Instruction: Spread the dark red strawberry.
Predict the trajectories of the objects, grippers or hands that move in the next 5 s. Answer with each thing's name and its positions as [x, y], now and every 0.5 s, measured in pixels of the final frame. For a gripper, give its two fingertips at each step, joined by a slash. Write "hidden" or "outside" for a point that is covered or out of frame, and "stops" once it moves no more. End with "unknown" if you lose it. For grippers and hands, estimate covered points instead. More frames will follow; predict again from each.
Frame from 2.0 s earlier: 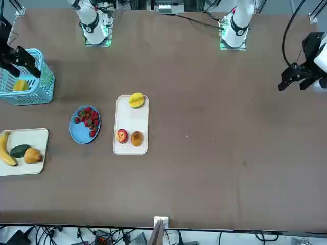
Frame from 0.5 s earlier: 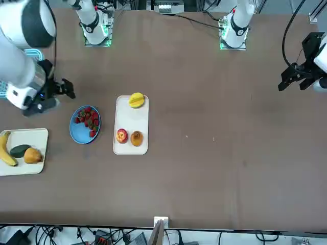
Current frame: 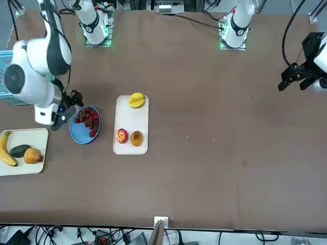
left gripper: [83, 105]/[75, 111] [89, 108]/[82, 114] [93, 108]/[87, 115] [95, 109]/[88, 116] [95, 110]/[89, 116] [94, 111]/[89, 116] [93, 111]/[89, 116] [91, 111]/[86, 117] [80, 118]/[76, 124] [82, 125]/[78, 130] [86, 126]/[82, 131]

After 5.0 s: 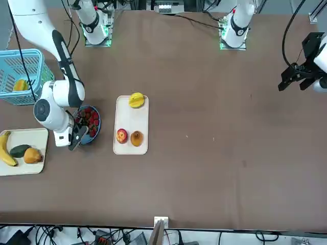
dark red strawberry: [83, 114] [83, 114] hidden hidden hidden hidden hidden [83, 114] [83, 114] [81, 116] [77, 123]
left gripper: [86, 126]/[82, 131] [85, 124]/[80, 131] [85, 113]/[79, 120] [86, 108]/[80, 115] [86, 110]/[80, 116] [86, 111]/[80, 117] [85, 112]/[81, 117] [85, 112]/[80, 117] [85, 112]/[80, 117] [83, 113]/[79, 118] [79, 120]/[74, 126]

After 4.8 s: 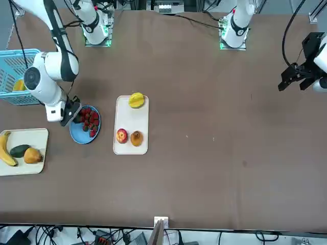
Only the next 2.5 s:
dark red strawberry: [78, 118] [76, 129] [77, 134] [78, 136] stops
left gripper: [80, 115]/[75, 120] [79, 126]/[73, 132] [80, 126]/[72, 136] [74, 125]/[63, 136] [59, 120]/[43, 130] [50, 116]/[31, 126]

